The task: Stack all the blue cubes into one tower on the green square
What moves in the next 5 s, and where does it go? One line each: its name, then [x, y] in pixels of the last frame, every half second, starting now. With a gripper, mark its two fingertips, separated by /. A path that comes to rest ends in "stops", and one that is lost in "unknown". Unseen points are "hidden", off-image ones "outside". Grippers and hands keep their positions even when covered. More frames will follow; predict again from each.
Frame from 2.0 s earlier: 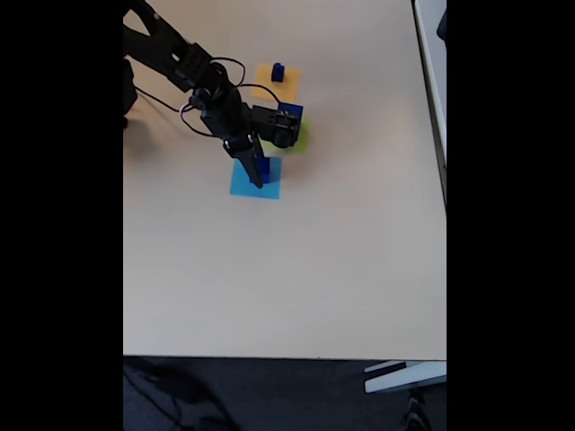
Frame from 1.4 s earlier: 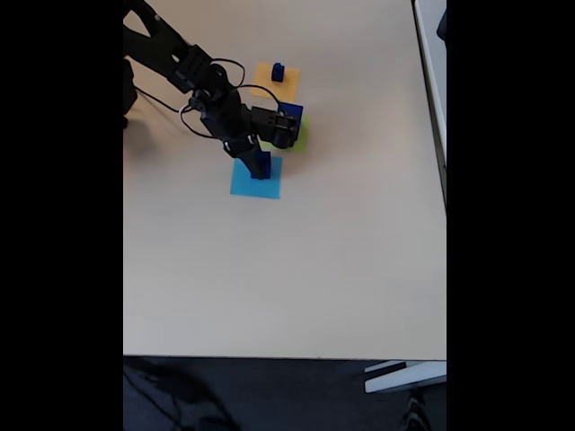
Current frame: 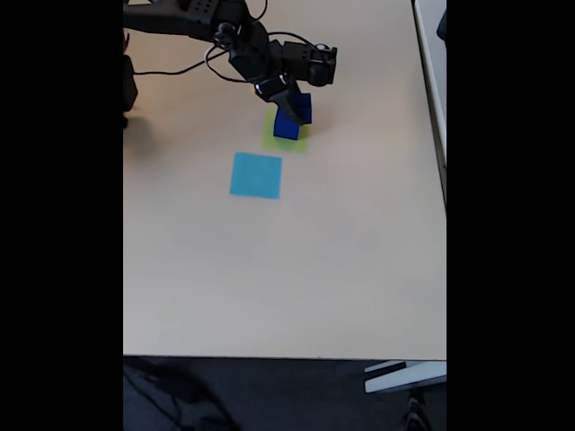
medium blue cube: [301, 109] [303, 93] [296, 96] [292, 100] [291, 105] stops
gripper: [306, 105]/[305, 117] [308, 91]/[307, 103] [299, 94]/[297, 106] [298, 97]/[297, 109] [295, 103]/[293, 115] stops

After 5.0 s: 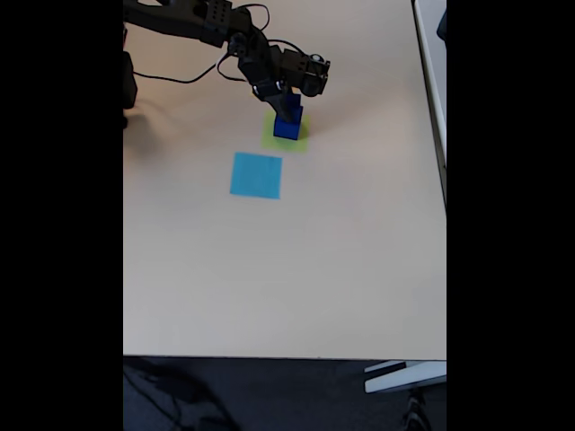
gripper: [296, 104]/[294, 118] [295, 104]/[293, 120] [297, 104]/[295, 121] [339, 72]/[342, 94] [344, 44]/[348, 67] [320, 24]/[317, 48] [309, 21]/[306, 42] [297, 31]/[294, 51] [293, 45]/[291, 62] [296, 57]/[293, 73] [290, 59]/[288, 75]

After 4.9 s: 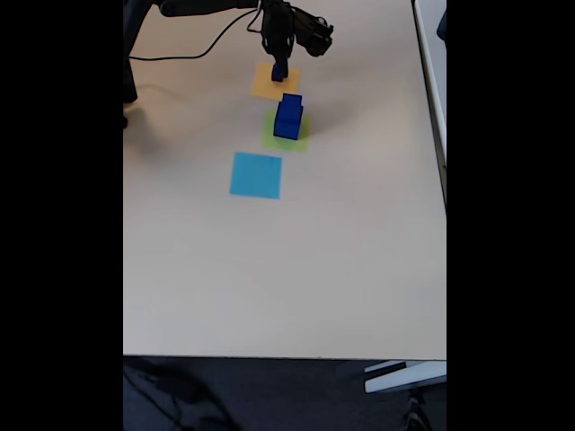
gripper: [291, 60]/[289, 75] [286, 58]/[284, 73] [285, 59]/[283, 69] [284, 60]/[283, 68] [283, 61]/[282, 68] [282, 61]/[282, 63] [290, 47]/[289, 49] [289, 58]/[288, 61] [278, 104]/[278, 106] [266, 135]/[266, 137] [259, 165]/[258, 167]

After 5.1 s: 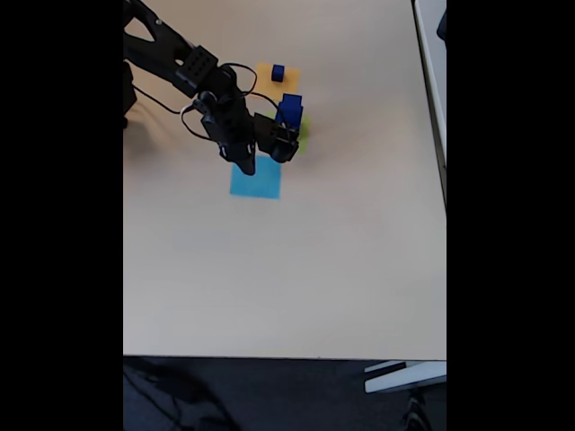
gripper: [255, 167]/[255, 170] [256, 172]/[256, 174] [254, 172]/[254, 174] [253, 172]/[253, 175] [256, 172]/[254, 183] [275, 132]/[273, 150] [283, 62]/[279, 88] [278, 54]/[271, 81] [286, 51]/[279, 77] stops

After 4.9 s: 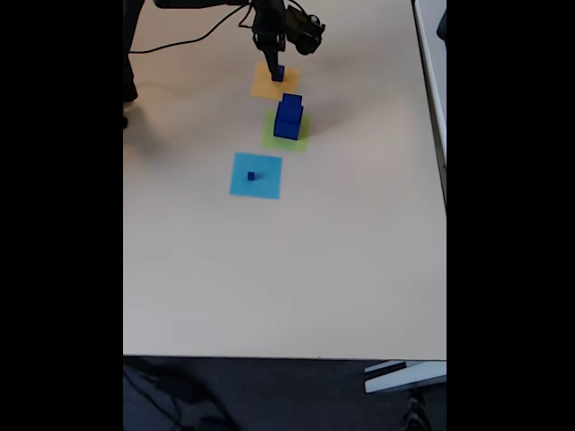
small blue cube: [278, 74] [279, 73] [279, 70] [279, 70] [279, 70] [295, 62] [311, 55] [321, 53] [319, 64] [306, 78] [295, 85]
gripper: [286, 53]/[280, 76] [287, 56]/[282, 76] [290, 56]/[286, 73] [284, 67]/[279, 84] [284, 69]/[282, 76] [284, 67]/[283, 73] [313, 50]/[312, 56] [327, 50]/[328, 57] [325, 58]/[325, 65] [309, 79]/[309, 86] [299, 84]/[298, 91]

